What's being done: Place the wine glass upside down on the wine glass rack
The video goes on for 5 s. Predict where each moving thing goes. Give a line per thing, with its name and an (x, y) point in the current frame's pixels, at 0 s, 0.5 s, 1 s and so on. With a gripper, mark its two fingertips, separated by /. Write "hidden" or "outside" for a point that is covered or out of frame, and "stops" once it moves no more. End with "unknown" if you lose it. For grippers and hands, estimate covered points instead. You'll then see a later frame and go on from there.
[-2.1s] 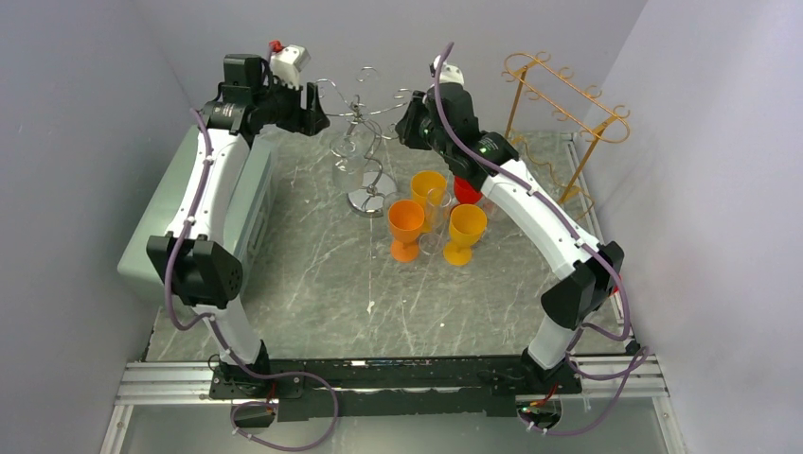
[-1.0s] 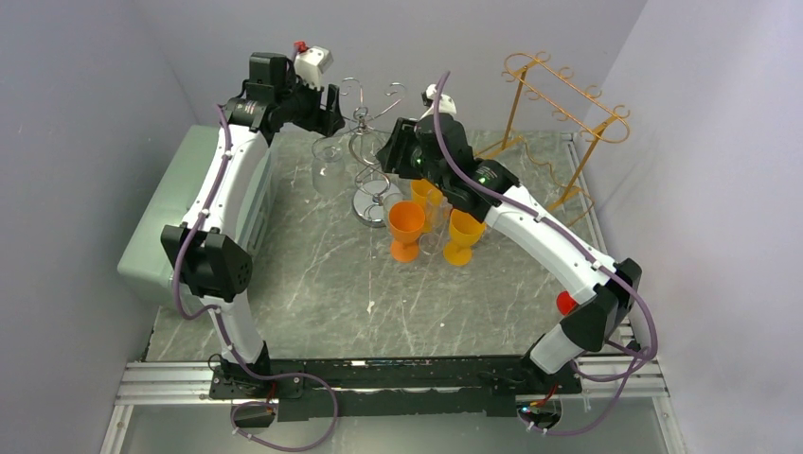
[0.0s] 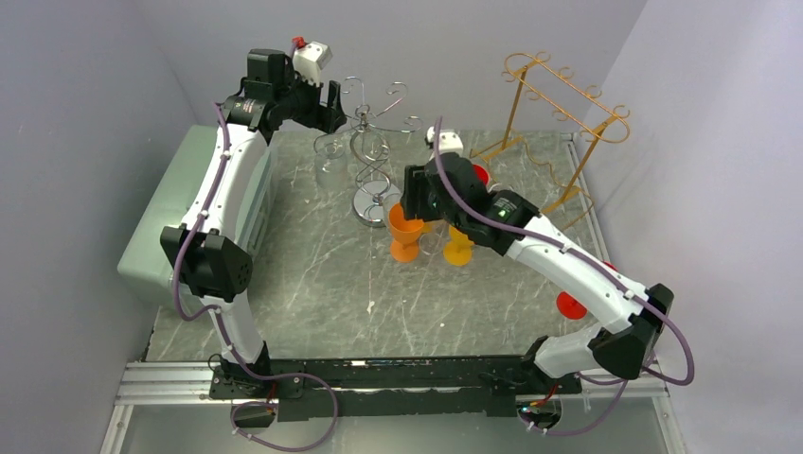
orange plastic goblet: (405, 229) (405, 229) (409, 230) (425, 241) (447, 258) (455, 268) stops
robot's right gripper: (404, 200)/(426, 197) (389, 230)/(410, 224) (390, 231)/(403, 226) (412, 231)/(412, 231) (435, 250)/(435, 250) (426, 253)/(450, 240) (386, 246)/(404, 228) (375, 236)/(390, 218) (377, 226)/(392, 209) (382, 220)/(388, 212) (380, 218)/(380, 218)

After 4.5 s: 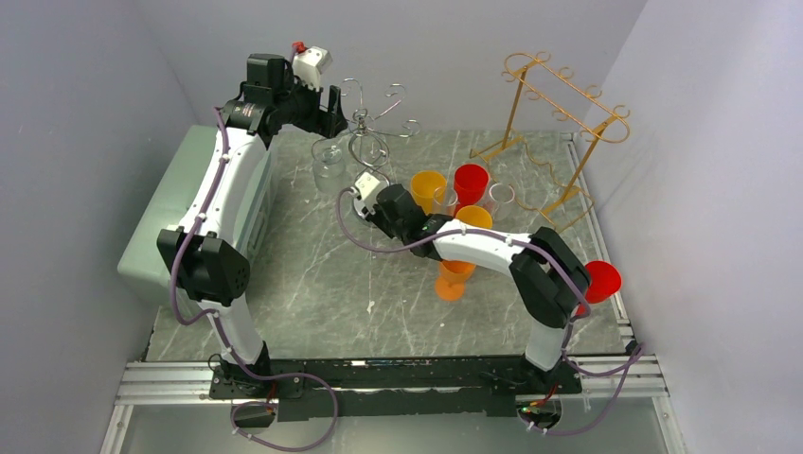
chrome wine glass rack: (371, 153) (372, 154) (372, 155) (373, 157) (374, 159) (376, 162) (378, 166) stops
robot's right gripper: (381, 218)/(387, 212) (380, 219)/(381, 219) (381, 226)/(381, 226) (379, 224)/(380, 224) (378, 229)/(378, 228) (374, 234)/(374, 234) (365, 249)/(382, 242) (375, 264)/(396, 251) (391, 257)/(393, 256) (392, 265)/(394, 263) (393, 280)/(395, 278)

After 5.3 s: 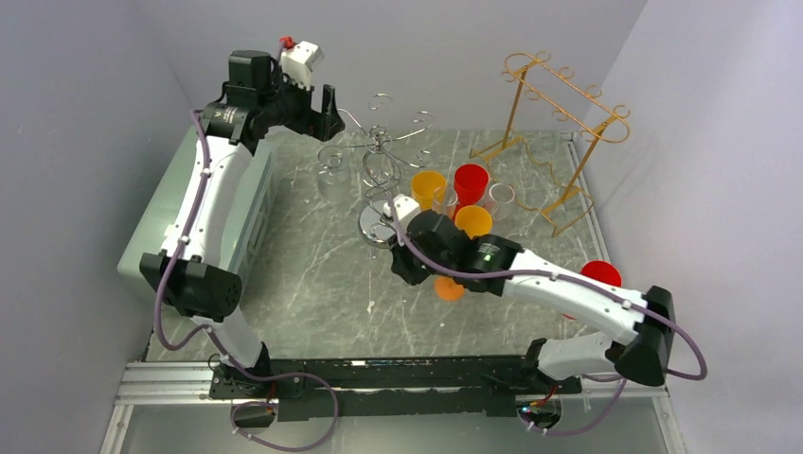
clear wine glass: (384, 218) (391, 201) (380, 205) (368, 204) (356, 197) (349, 199) (338, 197) (327, 213) (332, 214) (358, 221) (396, 209)
robot's left gripper: (312, 111)/(344, 125) (271, 110)/(310, 139) (299, 164)/(323, 192) (314, 185)/(330, 216) (323, 188)/(334, 211) (328, 199)/(330, 201) (311, 172)/(312, 175) (299, 181)/(300, 183) (302, 190)/(303, 192) (299, 161)/(313, 215) (300, 166)/(319, 216)
robot's right gripper: (394, 267)/(396, 265) (385, 198)/(387, 195) (374, 255)/(377, 253) (358, 213)/(360, 211) (341, 207)/(344, 205) (334, 210)/(337, 208) (343, 247)/(365, 220) (333, 242)/(361, 211) (310, 247)/(332, 221) (349, 249)/(370, 231) (399, 220)/(422, 209)

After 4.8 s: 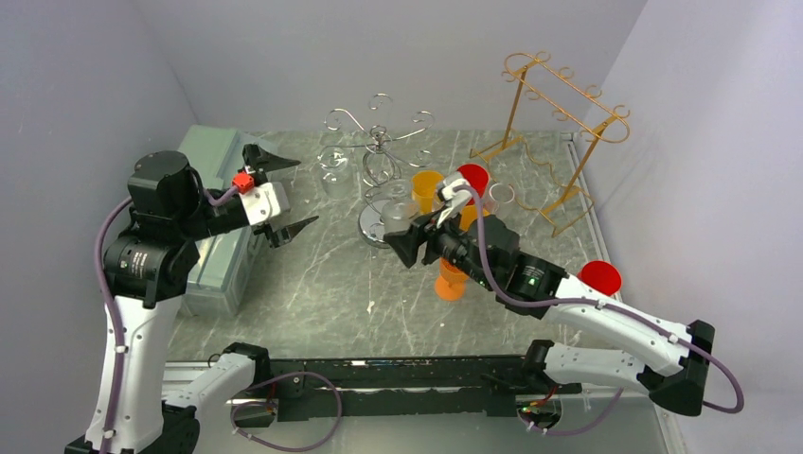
clear wine glass: (397, 212) (396, 205) (395, 198) (381, 179) (376, 175) (372, 174) (373, 177) (375, 179) (373, 180) (376, 184) (378, 186)
robot's right gripper: (388, 233)/(411, 219) (397, 218)/(419, 208) (392, 213)/(414, 202) (383, 202)/(405, 191) (375, 198)/(397, 188) (363, 200)/(384, 188) (362, 205)/(384, 190) (365, 210)/(385, 192) (364, 206)/(384, 186) (369, 210)/(389, 190) (370, 207)/(391, 188)

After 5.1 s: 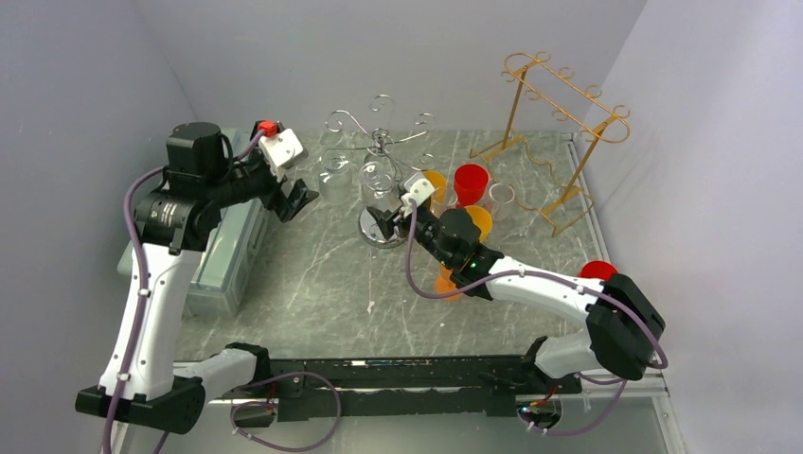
clear wine glass: (378, 186) (374, 182) (370, 179) (370, 180) (373, 182) (376, 183) (378, 181) (379, 180) (380, 176) (393, 177) (412, 182)
robot's left gripper: (296, 157)/(318, 193) (299, 152)/(320, 185) (293, 119)/(314, 146) (290, 109)/(312, 130) (307, 97)/(327, 116) (316, 104)/(334, 121) (321, 106)/(336, 120) (329, 111)/(336, 118) (326, 112)/(333, 120) (331, 111)/(338, 119) (326, 102)/(344, 120)
robot's right gripper: (370, 205)/(392, 186) (364, 201)/(387, 183) (360, 197)/(383, 180) (360, 202)/(383, 185) (364, 205)/(387, 188) (368, 207)/(391, 190) (370, 207)/(393, 190) (374, 203)/(397, 187) (372, 200)/(395, 185) (386, 200)/(410, 184) (405, 212)/(429, 195)

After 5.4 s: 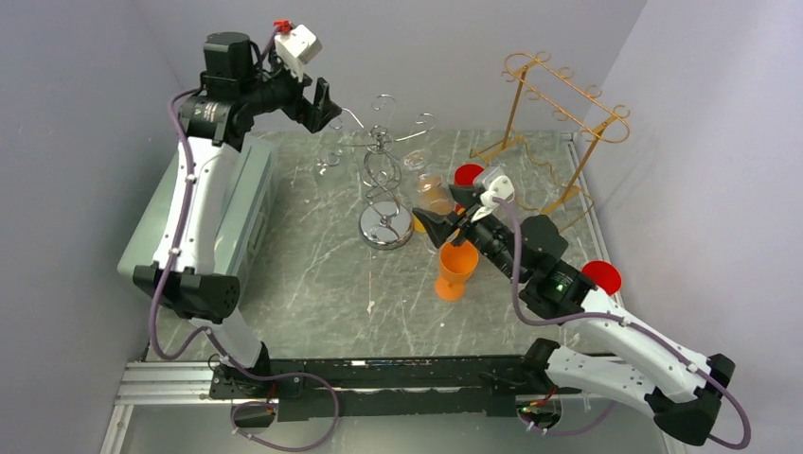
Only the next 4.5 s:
clear wine glass: (428, 186) (404, 179) (372, 173) (350, 177) (338, 178) (337, 181) (344, 191) (361, 196) (387, 193) (397, 188)
robot's left gripper: (312, 82)/(340, 110) (303, 75)/(332, 112) (310, 134)/(323, 188) (328, 141)/(330, 151) (321, 140)/(323, 146) (319, 148)/(320, 152) (319, 152)/(320, 156) (313, 128)/(328, 183) (315, 140)/(331, 188) (317, 141)/(332, 188)
robot's right gripper: (417, 206)/(441, 186) (401, 199)/(422, 174) (369, 203)/(384, 180) (344, 204)/(360, 182) (322, 205)/(338, 184) (316, 214)/(329, 192) (313, 218)/(324, 195) (366, 236)/(384, 212) (395, 222)/(415, 201) (390, 211)/(410, 192)

